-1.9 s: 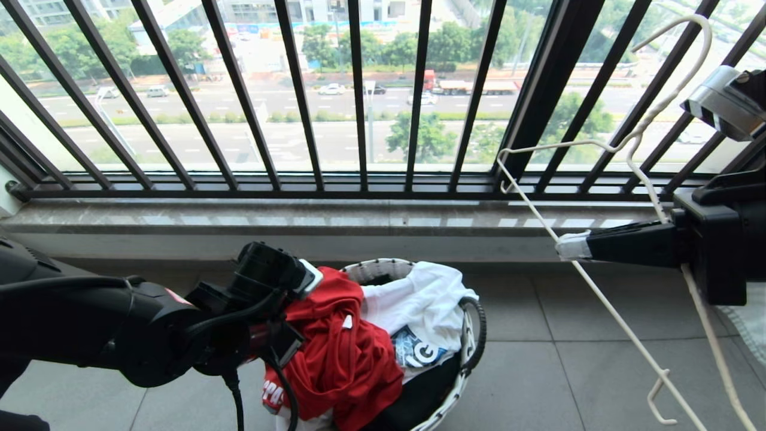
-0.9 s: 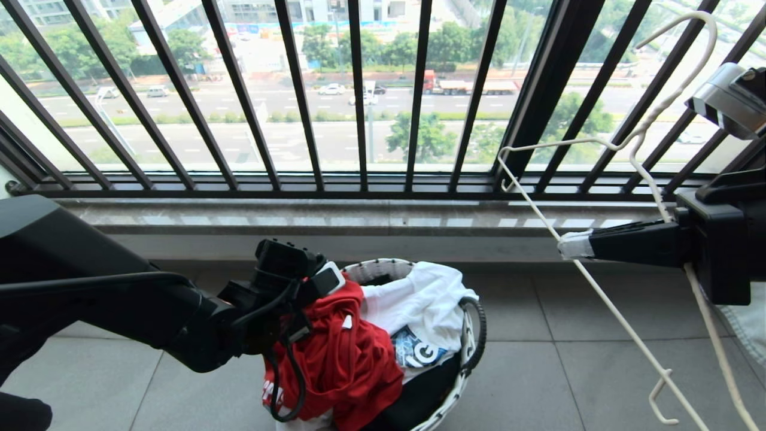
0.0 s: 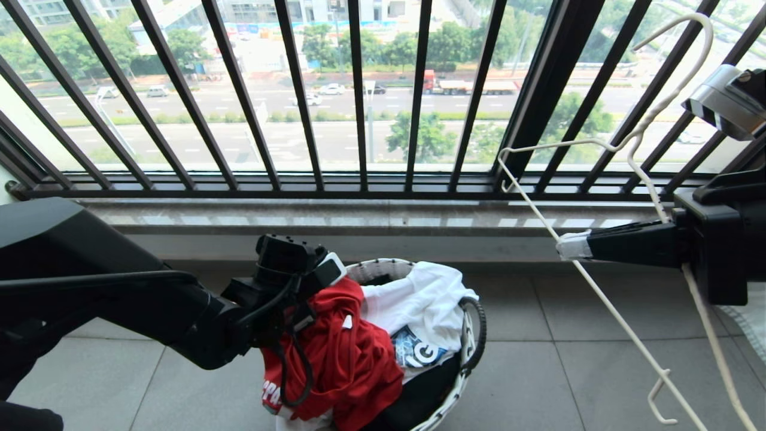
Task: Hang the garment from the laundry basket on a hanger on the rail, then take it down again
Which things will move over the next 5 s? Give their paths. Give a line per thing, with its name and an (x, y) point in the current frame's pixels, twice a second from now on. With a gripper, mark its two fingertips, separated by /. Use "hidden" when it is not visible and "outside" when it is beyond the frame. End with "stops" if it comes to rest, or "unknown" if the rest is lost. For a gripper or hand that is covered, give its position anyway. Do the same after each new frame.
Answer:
red T-shirt: (335, 350) (335, 350) (335, 350) (335, 350) (335, 350) (335, 350) (333, 347) (331, 343) (333, 328) (336, 319) (338, 316)
white wire hanger: (634, 239) (633, 239) (629, 241) (629, 241) (627, 242) (624, 243) (623, 243) (622, 243) (613, 244) (605, 248) (602, 249)
robot's left gripper: (286, 264)/(316, 309) (281, 252)/(314, 298) (287, 261)/(319, 307) (292, 268)/(323, 313) (294, 257)/(324, 299) (297, 264)/(320, 296) (308, 275)/(310, 277) (305, 244)/(308, 245) (322, 214)/(325, 215) (343, 200)/(346, 201) (339, 194)/(342, 194)
robot's right gripper: (564, 246)/(566, 242) (563, 247)/(565, 243) (560, 248)/(562, 244) (559, 248)/(561, 244) (558, 249)/(560, 245) (556, 250)/(559, 246) (556, 251)/(558, 247) (556, 248)/(559, 245) (548, 249)/(551, 246) (540, 254)/(543, 251) (538, 255)/(541, 252)

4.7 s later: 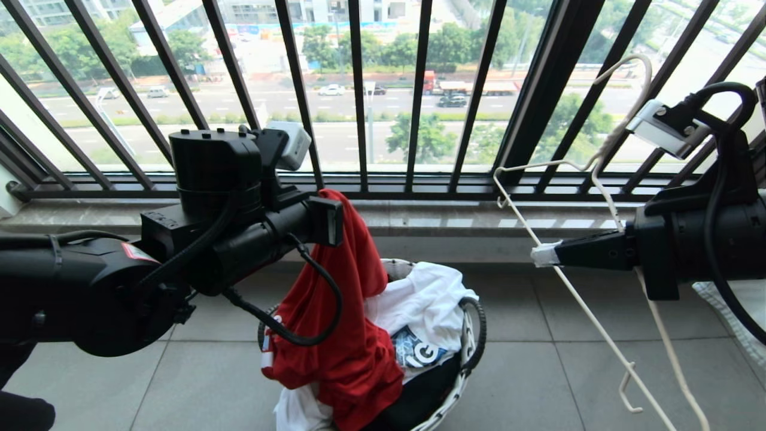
red T-shirt: (336, 316) (339, 316) (341, 316) (344, 318) (346, 318) (347, 311) (338, 309) (342, 312) (349, 313) (355, 310) (362, 307)
white wire hanger: (602, 249) (603, 249) (603, 249) (603, 249) (603, 250) (599, 254) (572, 298) (556, 326) (543, 337) (531, 329) (519, 322)
robot's left gripper: (341, 197)/(344, 198) (339, 192)/(342, 193) (339, 192)/(342, 192) (341, 195)/(344, 196) (340, 198)/(343, 198) (336, 176)/(339, 176) (307, 158)/(310, 158) (311, 150)/(314, 150) (357, 164)/(360, 163) (372, 162)/(375, 161) (373, 142)/(375, 140)
robot's right gripper: (538, 255)/(542, 252) (538, 255)/(541, 252) (539, 255)/(542, 252) (539, 255)/(543, 252) (540, 255)/(543, 251) (535, 260)/(538, 256) (509, 315)/(511, 308) (494, 359)/(496, 349) (492, 402)/(490, 389) (473, 388)/(472, 377) (452, 374)/(452, 365)

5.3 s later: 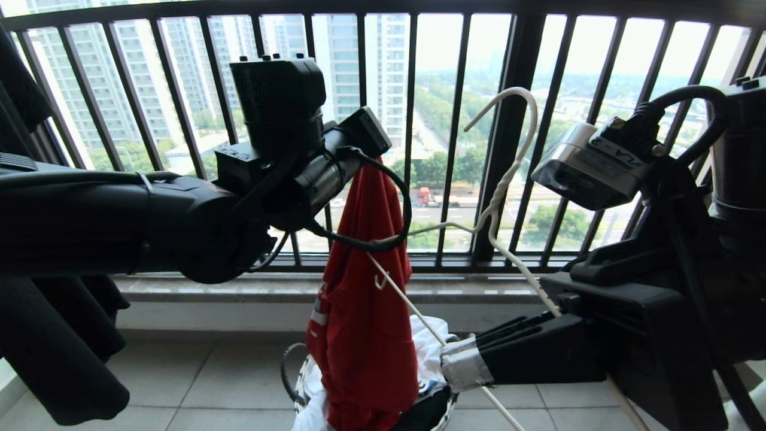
red T-shirt: (364, 300) (362, 299) (364, 300) (364, 297) (365, 294) (367, 299) (369, 306) (371, 313) (374, 323) (380, 326) (382, 321)
white wire hanger: (512, 318) (518, 326) (512, 310) (506, 287) (499, 264) (492, 269) (484, 279) (478, 288) (482, 291) (484, 290) (491, 283)
robot's left gripper: (370, 130)/(372, 129) (368, 128)/(370, 126) (369, 129)/(372, 127) (364, 117)/(367, 115) (353, 107)/(356, 105) (351, 135)/(354, 134) (368, 169)/(371, 169) (360, 175)/(363, 175) (354, 197)/(357, 198) (382, 202)/(385, 202) (410, 210)/(413, 210)
robot's right gripper: (445, 365)/(445, 357) (449, 379)/(447, 369) (439, 360)/(436, 351) (415, 319)/(416, 314) (423, 280)/(424, 278) (433, 274)/(435, 273) (430, 282)/(433, 279) (439, 320)/(440, 313) (448, 315)/(449, 308) (447, 323)/(448, 315) (460, 319)/(459, 311)

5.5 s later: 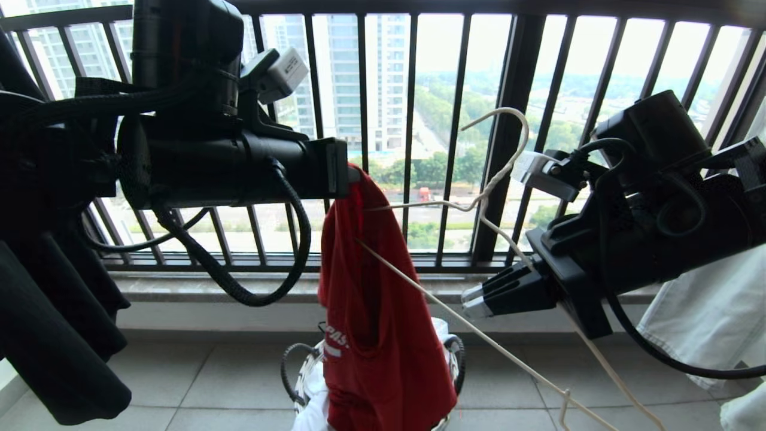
red T-shirt: (383, 312) (367, 308) (365, 312) (371, 320) (373, 323) (381, 322) (373, 314) (366, 300) (360, 288) (366, 284) (390, 286)
white wire hanger: (500, 274) (504, 272) (513, 273) (508, 286) (507, 288) (509, 278) (501, 259) (485, 267) (485, 268) (484, 267) (481, 261)
robot's left gripper: (359, 174)/(363, 174) (344, 170)/(347, 170) (345, 178)/(348, 178) (364, 195)/(367, 195) (388, 195)/(391, 195) (416, 209)/(419, 209) (422, 205)/(425, 205) (403, 166)/(406, 166) (364, 120)/(367, 120) (396, 143)/(398, 144) (448, 125)/(451, 125)
robot's right gripper: (467, 307)/(466, 300) (472, 303)/(471, 295) (482, 307)/(481, 299) (478, 327)/(475, 318) (474, 337)/(470, 327) (474, 317)/(470, 309) (464, 286)/(462, 280) (447, 304)/(446, 298) (450, 307)/(448, 300) (450, 306)/(448, 300) (448, 299)/(447, 293)

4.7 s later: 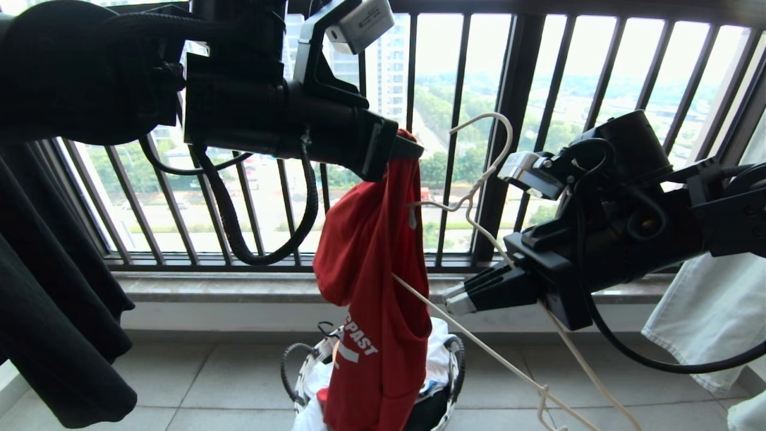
red T-shirt: (375, 287) (404, 284) (404, 288) (404, 289) (401, 296) (401, 308) (406, 314) (406, 313) (397, 317) (384, 324) (382, 337)
white wire hanger: (483, 266) (479, 257) (479, 257) (479, 256) (479, 255) (480, 254) (486, 247) (491, 246) (479, 252) (459, 260) (471, 282)
robot's left gripper: (421, 145)/(424, 146) (455, 132)/(458, 133) (463, 145)/(467, 146) (469, 145)/(473, 147) (447, 143)/(492, 163) (433, 141)/(493, 187) (411, 133)/(472, 190) (339, 130)/(368, 153) (324, 151)/(325, 152) (346, 182)/(347, 184) (341, 217)/(342, 219)
robot's right gripper: (449, 304)/(448, 298) (449, 291)/(448, 286) (448, 289)/(448, 284) (449, 287)/(448, 282) (449, 287)/(448, 282) (450, 287)/(449, 282) (459, 277)/(458, 273) (462, 276)/(461, 272) (441, 278)/(439, 273) (428, 298)/(427, 292) (445, 327)/(442, 318)

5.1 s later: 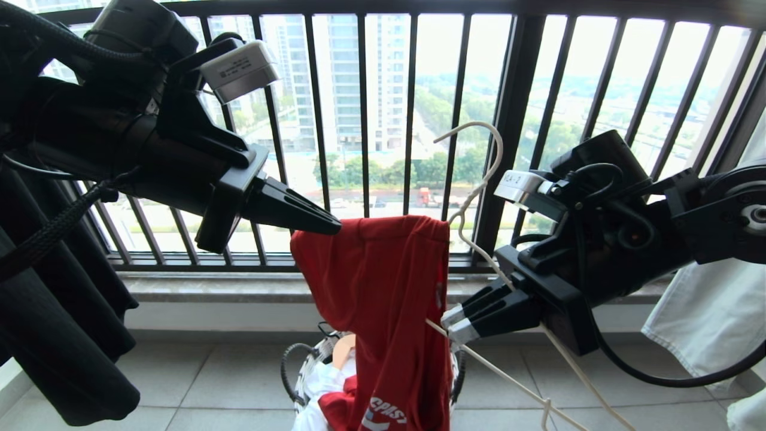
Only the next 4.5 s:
red T-shirt: (382, 339) (385, 334) (384, 332) (385, 328) (392, 318) (397, 313) (395, 312) (391, 312) (388, 312) (384, 306)
white wire hanger: (473, 285) (477, 281) (479, 278) (482, 273) (497, 261) (507, 254) (505, 254) (501, 255) (497, 255) (480, 239)
robot's left gripper: (338, 221)/(338, 223) (346, 195)/(346, 200) (367, 192)/(366, 213) (380, 203)/(381, 228) (388, 194)/(408, 222) (391, 194)/(419, 227) (396, 196)/(413, 217) (400, 199)/(408, 209) (399, 198)/(406, 207) (397, 192)/(403, 199)
robot's right gripper: (448, 331)/(444, 322) (453, 328)/(449, 319) (453, 326)/(449, 317) (455, 321)/(451, 312) (468, 315)/(463, 306) (481, 308)/(476, 298) (482, 307)/(476, 297) (484, 301)/(478, 291) (490, 301)/(473, 271) (494, 279)/(475, 237)

